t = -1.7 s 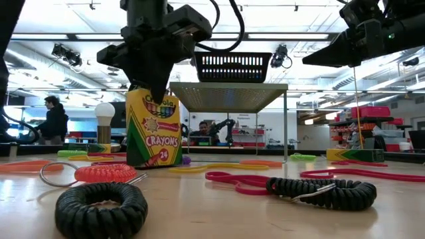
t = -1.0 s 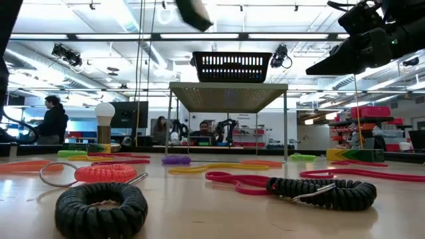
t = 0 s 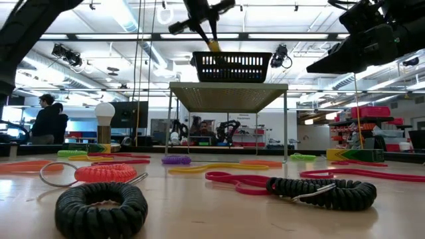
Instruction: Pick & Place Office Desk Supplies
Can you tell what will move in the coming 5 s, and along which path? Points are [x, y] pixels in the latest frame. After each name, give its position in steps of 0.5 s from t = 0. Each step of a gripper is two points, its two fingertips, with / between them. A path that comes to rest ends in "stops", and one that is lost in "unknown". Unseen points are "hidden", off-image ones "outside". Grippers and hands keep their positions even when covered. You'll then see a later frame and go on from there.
yellow Crayola crayon box: [218, 57] [221, 57] [223, 57] [225, 44] [228, 11] [230, 24] [248, 93] [261, 123] [285, 128] [290, 128] [291, 128]
robot's left gripper: [212, 48]/[215, 46] [211, 55]/[215, 53] [221, 55]/[225, 53] [218, 46]/[221, 44] [218, 6]/[220, 3] [212, 2]/outside [233, 76]/[234, 74] [239, 105]/[239, 105] [246, 93]/[243, 89] [221, 67]/[219, 64] [189, 55]/[189, 55]
robot's right gripper: [308, 69]/[308, 69] [308, 68]/[308, 68] [306, 62]/[306, 62] [299, 47]/[299, 49] [291, 18]/[292, 25] [322, 32]/[321, 33] [341, 63]/[341, 63] [340, 75]/[339, 76] [341, 75]/[336, 82] [326, 47]/[316, 60] [292, 59]/[275, 67]

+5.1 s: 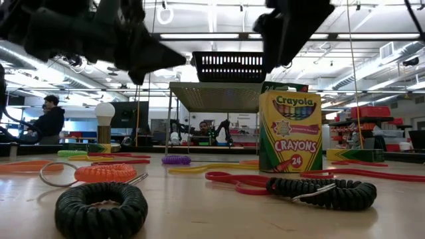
yellow Crayola crayon box: [291, 128] [291, 128] [273, 61] [266, 61] [259, 62] [252, 62] [250, 67] stops
robot's left gripper: [184, 63]/[184, 63] [179, 70]/[179, 69] [181, 85]/[181, 85] [180, 87]/[180, 87] [181, 86]/[181, 86] [181, 86]/[181, 86] [181, 86]/[182, 86] [181, 86]/[182, 86] [181, 87]/[182, 86] [181, 88]/[181, 88] [183, 84]/[183, 84]
robot's right gripper: [286, 66]/[269, 73] [304, 111]/[286, 113] [281, 40]/[281, 48] outside/[235, 5] [243, 43]/[249, 47] [245, 56]/[252, 59] [245, 62]/[252, 65] [248, 61]/[255, 64] [245, 64]/[255, 67] [241, 63]/[252, 67] [239, 58]/[254, 63]

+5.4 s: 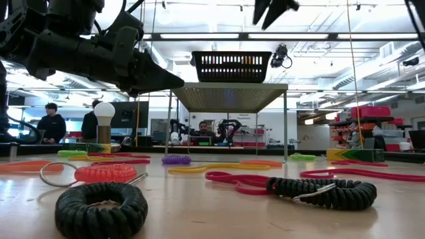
red rubber band: [369, 175] [369, 175] [369, 175] [369, 175] [368, 175] [367, 175] [346, 133] [312, 63] [255, 14] [220, 34] [222, 63]
robot's left gripper: [182, 85]/[183, 85] [181, 87]/[182, 87] [180, 91]/[180, 91] [183, 83]/[182, 82] [164, 131]/[164, 131] [167, 129]/[167, 129] [165, 130]/[165, 130] [166, 128]/[166, 128] [169, 126]/[168, 126] stops
robot's right gripper: [256, 25]/[264, 29] [266, 14]/[267, 14] [285, 30]/[285, 30] [301, 63]/[301, 64] [335, 118]/[332, 122] [350, 170]/[342, 169] [342, 169]/[341, 168] [317, 90]/[317, 90] outside [225, 28]/[225, 28] [218, 73]/[218, 73]

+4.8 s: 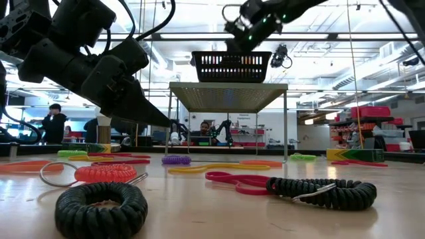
orange rubber band: [27, 167] [27, 167] [27, 167] [27, 167] [27, 167] [27, 167] [27, 167] [61, 136] [117, 86] [174, 35] [206, 54]
robot's left gripper: [169, 126]/[169, 126] [169, 127]/[169, 127] [171, 127]/[171, 127] [166, 110]/[166, 110] [135, 137]/[133, 136] [70, 148]/[59, 147] [62, 165]/[49, 167] [55, 167]/[52, 167] [122, 81]/[122, 81] [176, 26]/[176, 26] [205, 50]/[205, 50]
robot's right gripper: [219, 66]/[219, 66] [224, 79]/[225, 79] [238, 55]/[241, 56] [257, 42]/[257, 43] [279, 45]/[279, 45] [286, 36]/[285, 37] stops

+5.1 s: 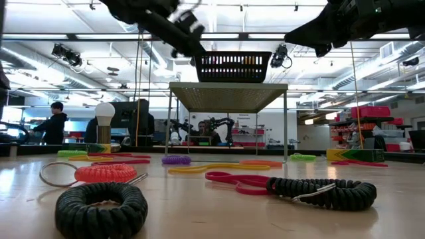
robot's left gripper: [210, 57]/[210, 57] [221, 85]/[222, 84] [211, 76]/[214, 75] [203, 63]/[203, 63] [197, 66]/[197, 66] [182, 67]/[182, 67] [183, 64]/[183, 64] [164, 61]/[164, 60] stops
robot's right gripper: [286, 38]/[286, 38] [286, 38]/[286, 38] [287, 40]/[286, 40] [287, 41]/[287, 41] [292, 39]/[292, 40] [297, 36]/[297, 36] [299, 35]/[299, 35] [331, 67]/[330, 67] [420, 120]/[419, 122] outside [387, 114]/[387, 114]

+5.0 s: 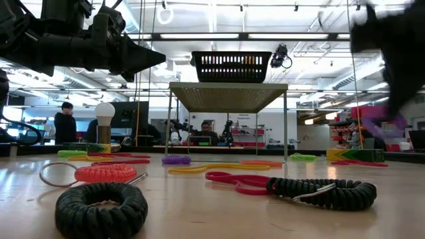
purple coil keychain: [383, 123] [296, 6] [260, 2] hidden hidden hidden hidden hidden hidden hidden hidden
robot's left gripper: [165, 59]/[165, 59] [165, 59]/[165, 59] [165, 59]/[165, 59] [165, 61]/[165, 61] [164, 60]/[164, 59] [164, 62]/[163, 62] [168, 63]/[168, 63] [180, 78]/[180, 78] [200, 88]/[200, 88] [201, 89]/[201, 89] [195, 85]/[195, 85]
robot's right gripper: [387, 114]/[387, 114] outside outside [232, 57]/[232, 57] [228, 68]/[228, 68] [261, 24]/[261, 25] [293, 47]/[292, 48] stops

